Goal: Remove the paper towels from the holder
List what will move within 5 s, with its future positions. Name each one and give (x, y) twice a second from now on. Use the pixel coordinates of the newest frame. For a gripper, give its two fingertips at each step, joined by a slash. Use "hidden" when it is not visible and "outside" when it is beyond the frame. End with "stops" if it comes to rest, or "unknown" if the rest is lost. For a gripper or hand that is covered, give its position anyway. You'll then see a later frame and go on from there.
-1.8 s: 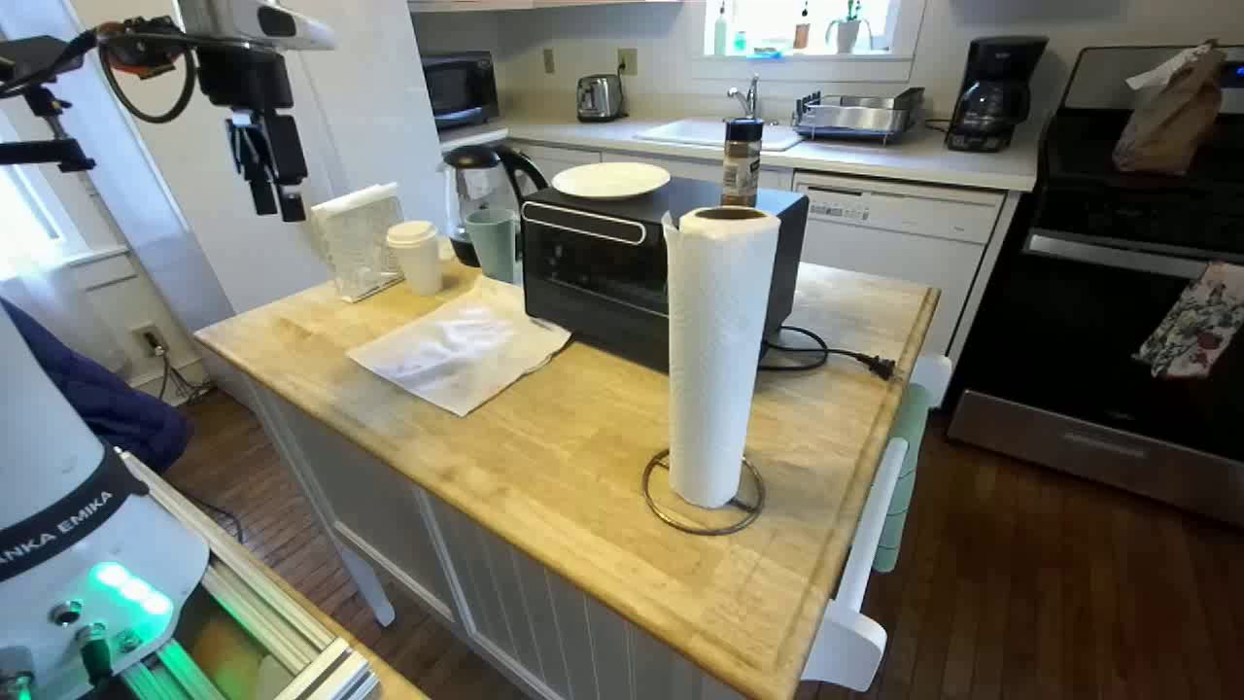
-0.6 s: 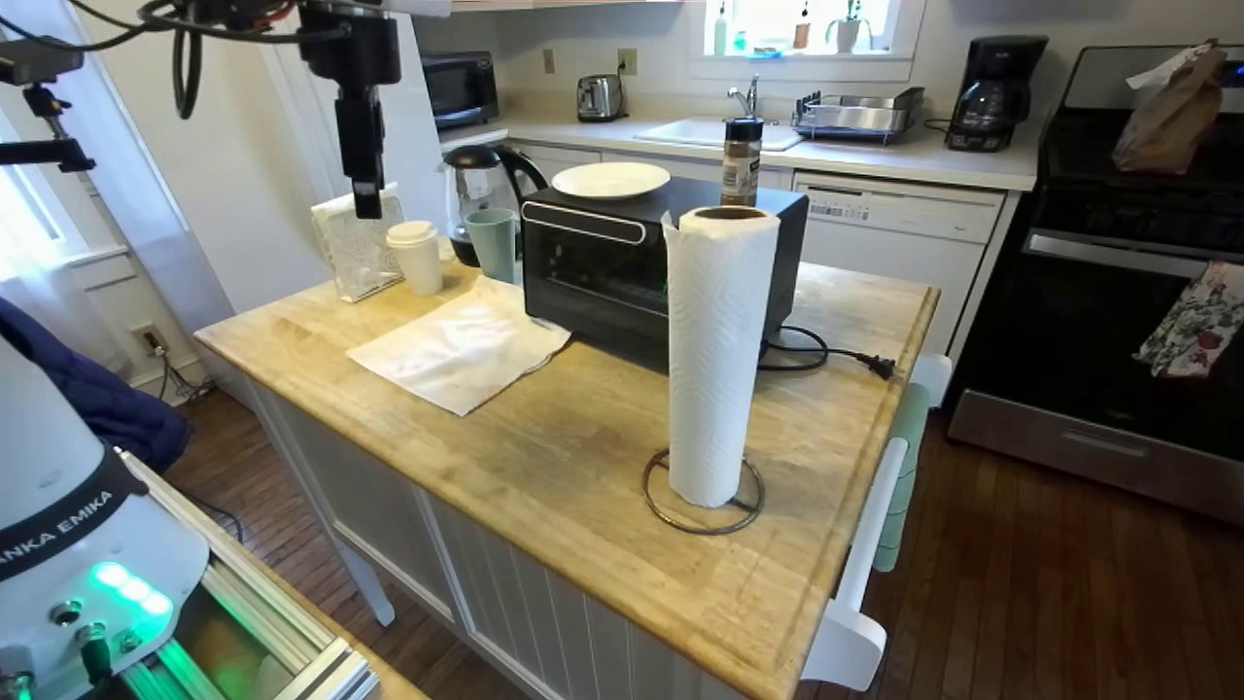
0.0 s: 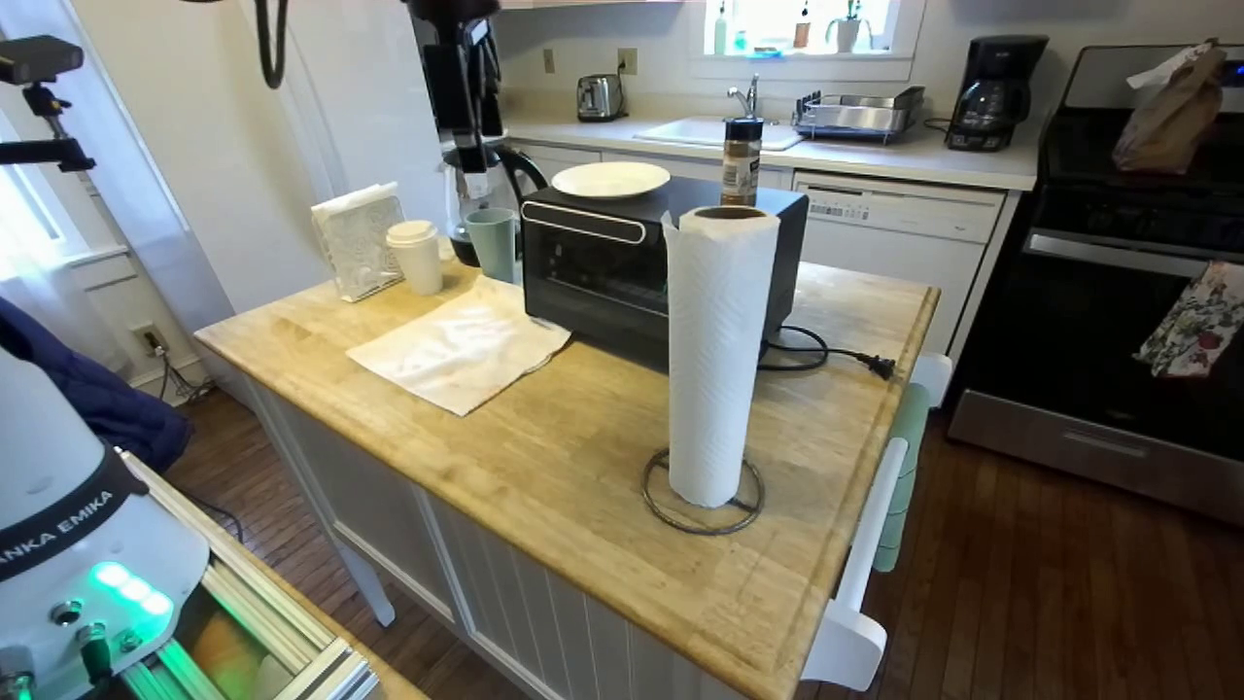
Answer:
gripper: (478, 172)/(495, 139) (523, 175)/(540, 139) (628, 187)/(640, 151) (685, 174)/(687, 141) (727, 182)/(722, 154) (737, 200)/(726, 176) (744, 217)/(735, 202) (743, 224)/(738, 215) (749, 219)/(748, 218) (746, 215)/(745, 214) (749, 200)/(748, 199)

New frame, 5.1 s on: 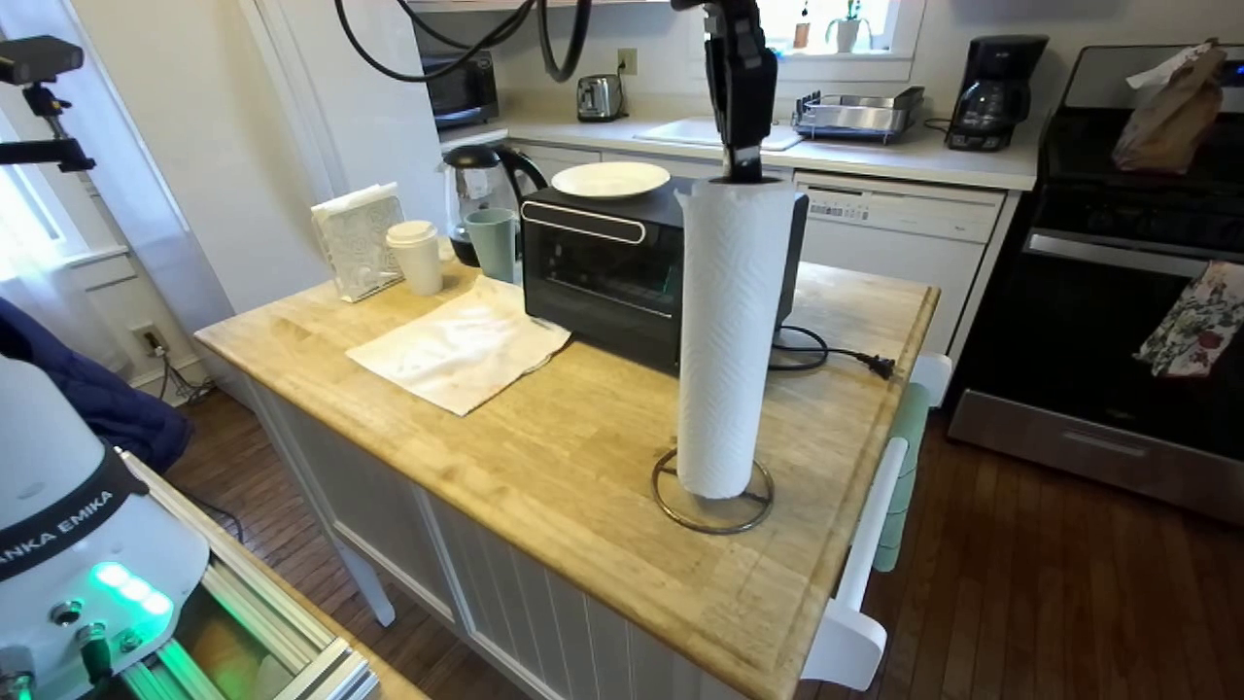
white paper towel roll: (727, 336) (726, 296) (724, 236) (723, 165) (733, 118) (735, 74) (667, 48) (592, 67) (550, 126) (534, 187) (557, 245)
gripper: (749, 196)/(748, 195) (752, 162)/(751, 161) (744, 65)/(743, 65) outside outside outside outside outside outside (532, 16)/(531, 16) (552, 107)/(551, 106)

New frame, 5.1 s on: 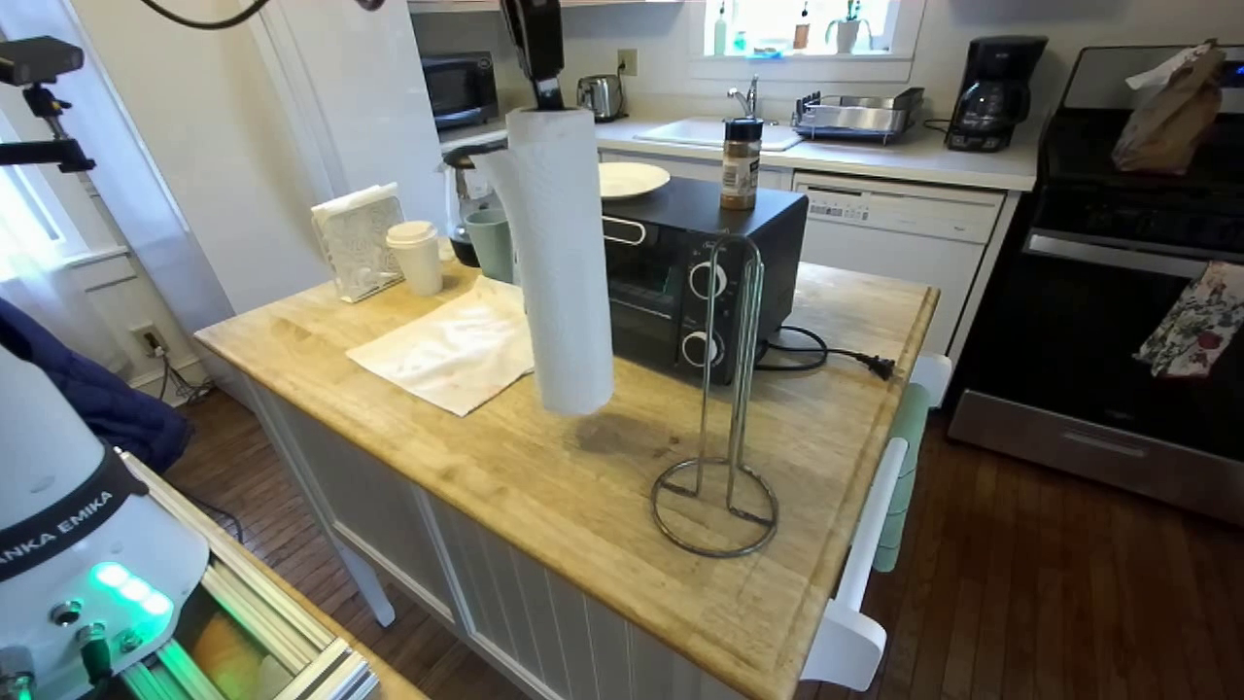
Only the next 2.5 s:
white paper towel roll: (562, 261) (564, 301) stops
gripper: (557, 125)/(557, 124) (562, 180)/(562, 179) (572, 192)/(565, 181) (577, 150)/(564, 126) (572, 106)/(560, 79) (561, 85)/(550, 59)

